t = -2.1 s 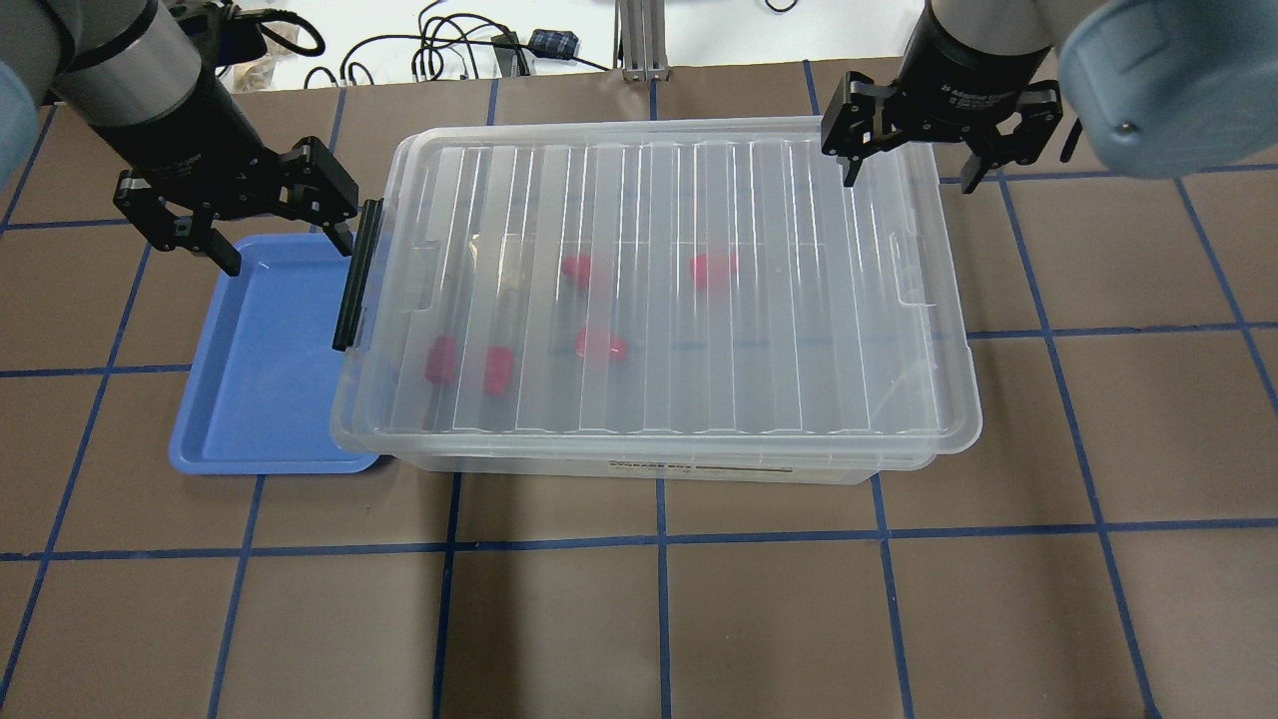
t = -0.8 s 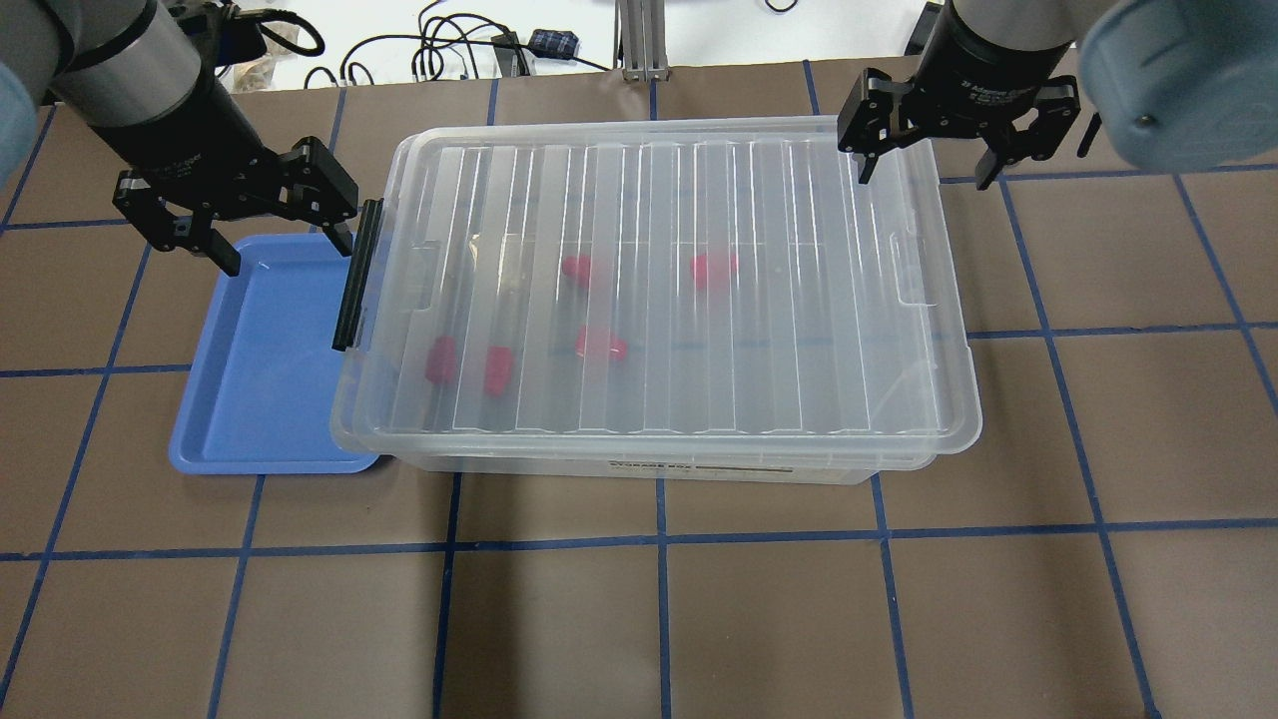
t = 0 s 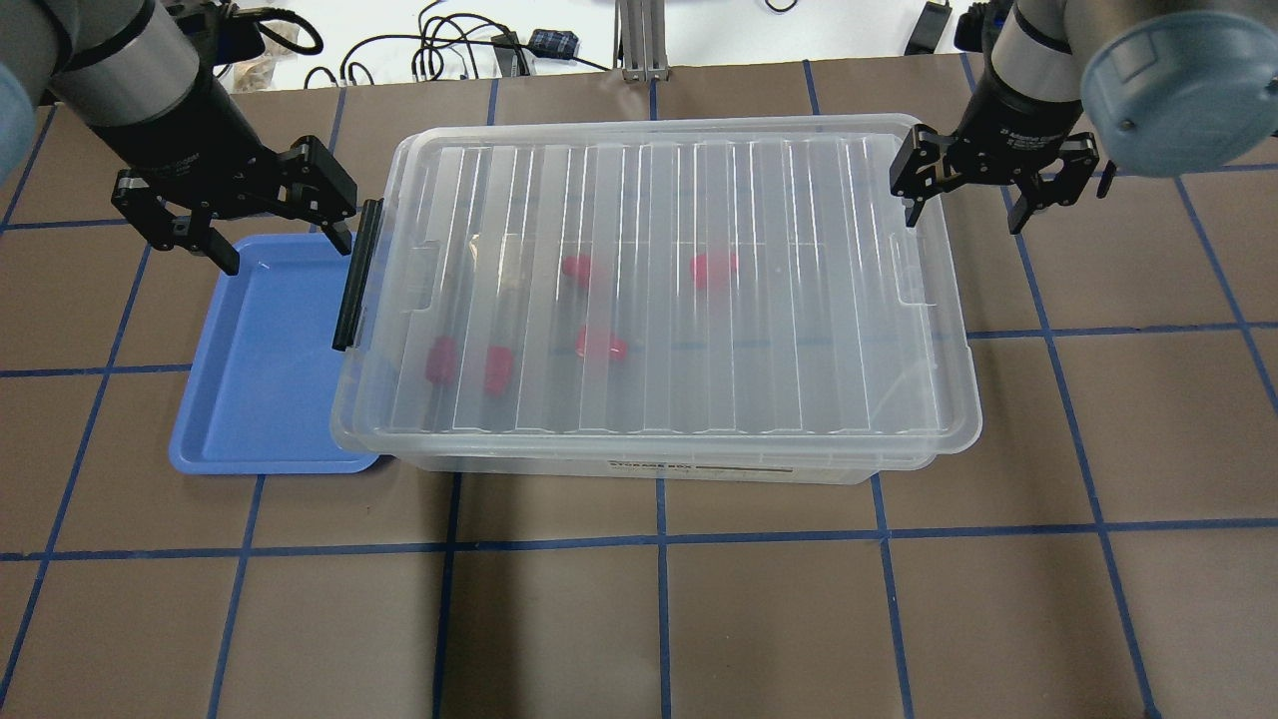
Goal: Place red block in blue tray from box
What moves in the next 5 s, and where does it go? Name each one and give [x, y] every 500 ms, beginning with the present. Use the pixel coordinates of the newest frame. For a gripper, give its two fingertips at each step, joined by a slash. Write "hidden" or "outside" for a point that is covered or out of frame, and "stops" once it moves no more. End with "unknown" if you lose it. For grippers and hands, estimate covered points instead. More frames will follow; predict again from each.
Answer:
clear plastic lid: [659, 282] [659, 282] [704, 280] [754, 280] [797, 280] [849, 282] [871, 283] [893, 285] [905, 286] stops
robot's left gripper: [242, 267]/[345, 248] [244, 266]/[346, 246] [246, 265]/[348, 245] [248, 264]/[349, 245] [243, 259]/[342, 238] [245, 262]/[343, 244] [279, 262]/[374, 252] [355, 264]/[444, 264] [401, 297]/[478, 300] [420, 319]/[491, 323] [440, 349]/[506, 353]
robot's right gripper: [917, 231]/[1009, 238] [924, 253]/[1010, 257] [964, 251]/[1051, 253] [1024, 246]/[1111, 246] [1083, 247]/[1171, 248] [1122, 249]/[1212, 252] [1152, 251]/[1242, 253] [1177, 254]/[1268, 256] [1185, 241]/[1276, 242] [1202, 158]/outside [1182, 122]/outside

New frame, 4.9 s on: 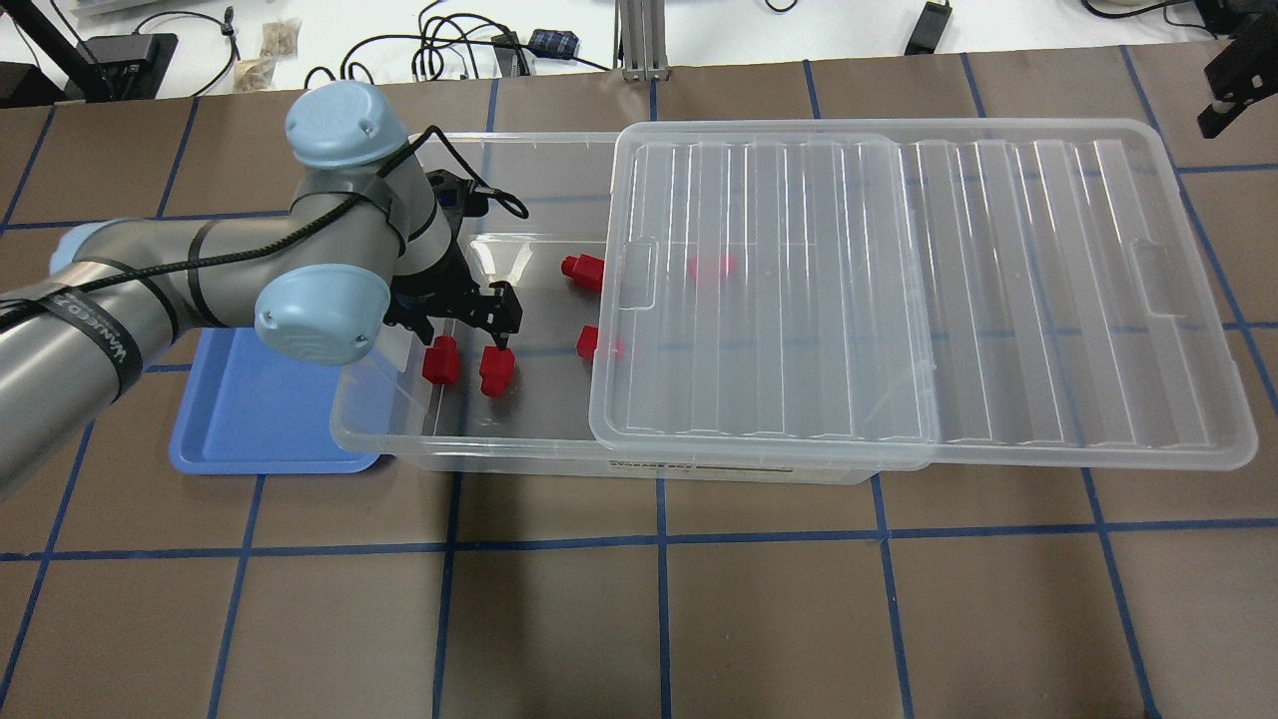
red block: [495, 369] [495, 369] [495, 369] [495, 369] [494, 369] [491, 369] [486, 369] [484, 326] [443, 282] [285, 200] [208, 253]
robot's left gripper: [435, 340]/[502, 344] [447, 362]/[511, 366] [452, 365]/[515, 369] [456, 367]/[518, 370] [461, 370]/[516, 373] [469, 372]/[512, 375] [482, 371]/[502, 372] [485, 329]/[506, 329] [440, 255]/[464, 254] [279, 202]/[305, 199] [197, 266]/[220, 262]
robot's right gripper: [1207, 127]/outside [1028, 117]/[1145, 125] [893, 138]/[1007, 152] [883, 148]/[996, 163] [912, 155]/[1030, 163] [918, 159]/[1037, 166] [902, 177]/[1015, 185] [867, 165]/[974, 172] [870, 153]/[978, 159] [883, 155]/[994, 158] [890, 160]/[1001, 161]

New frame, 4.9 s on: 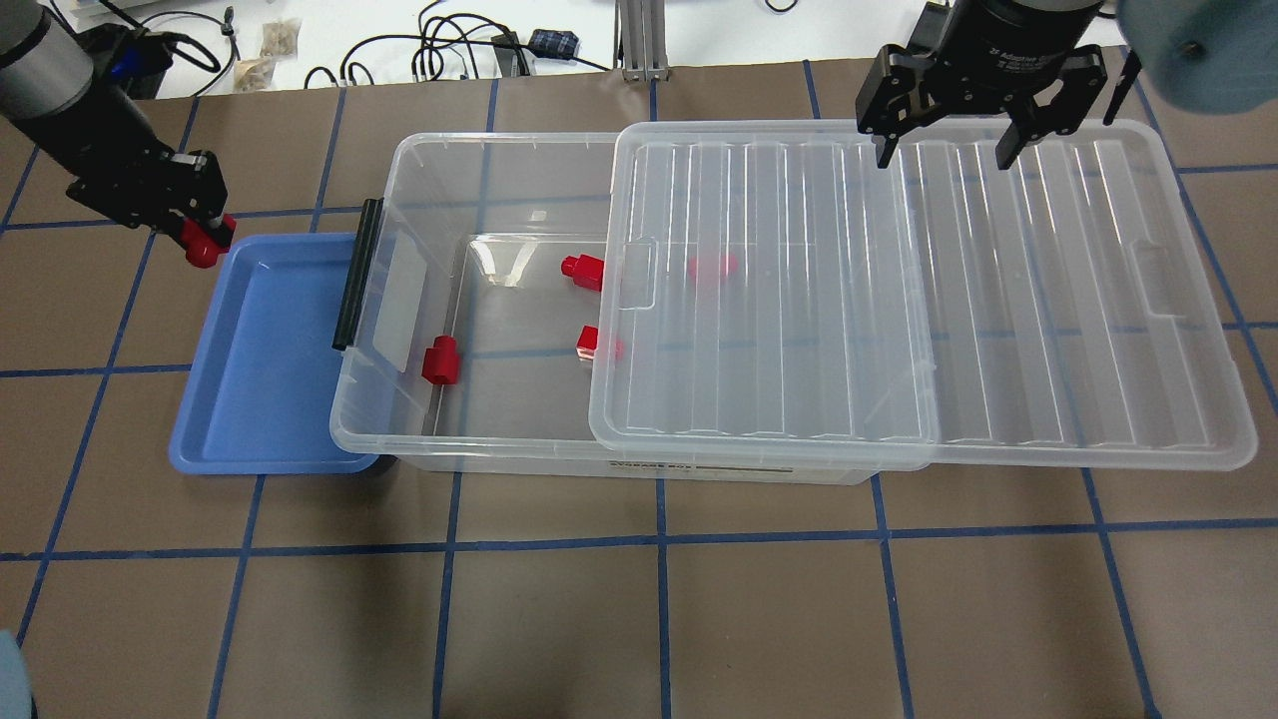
red block: [202, 240] [226, 287] [247, 314] [266, 330] [275, 337] stops
robot's left gripper: [202, 243]/[226, 239] [221, 304]/[242, 300] [253, 325]/[272, 322] [270, 338]/[288, 335] [265, 344]/[287, 342] [245, 331]/[297, 325] [185, 264]/[258, 254] [199, 204]/[290, 194] [268, 208]/[365, 203] [270, 238]/[369, 234] [263, 241]/[363, 239]
robot's right gripper: [885, 159]/[996, 161] [909, 176]/[1023, 171] [879, 177]/[989, 178] [863, 147]/[971, 150] stops

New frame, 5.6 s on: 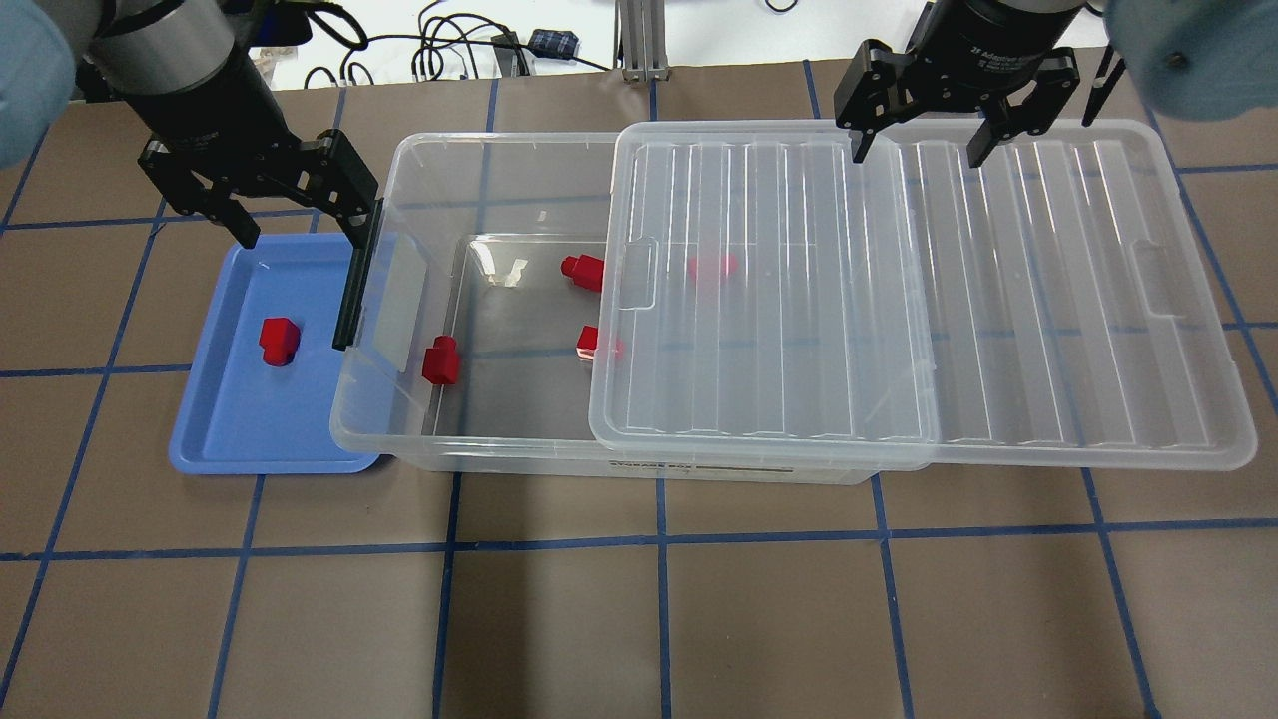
clear plastic lid: [905, 286] [905, 286] [905, 286] [905, 286] [905, 286] [905, 286] [905, 286] [905, 286] [858, 284] [799, 282] [737, 282]
robot's right gripper: [859, 154]/[966, 159] [860, 154]/[967, 159] [866, 153]/[974, 157] [973, 135]/[1081, 134] [1182, 153]/outside outside [1255, 270]/outside [1225, 274]/outside [1157, 266]/[1240, 264] [1089, 254]/[1170, 253] [1028, 247]/[1109, 248]

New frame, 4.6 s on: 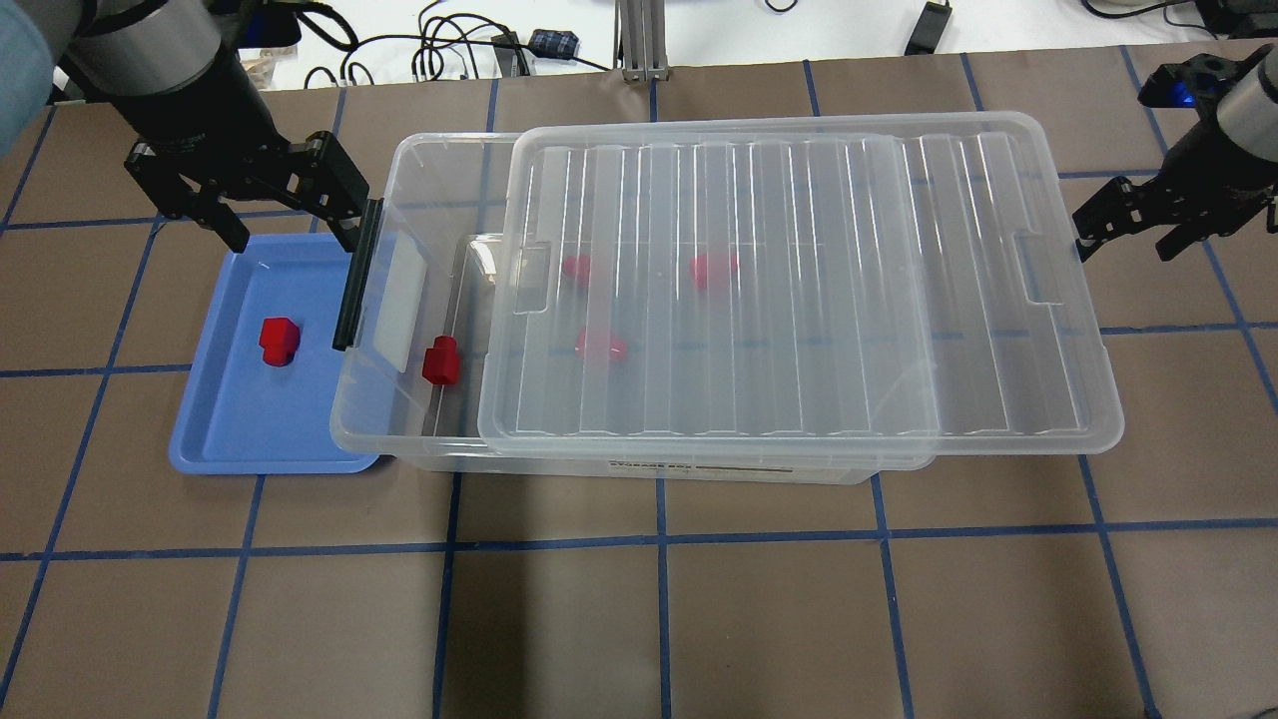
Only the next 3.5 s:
clear plastic lid: [789, 282] [727, 282] [682, 282] [663, 282] stops
robot's right gripper: [1079, 253]/[1160, 252] [1016, 245]/[1097, 247] [969, 244]/[1050, 246] [958, 242]/[1038, 246] [960, 238]/[1040, 240] [998, 192]/[1084, 188] [1058, 131]/[1164, 131] [931, 133]/[1044, 141]

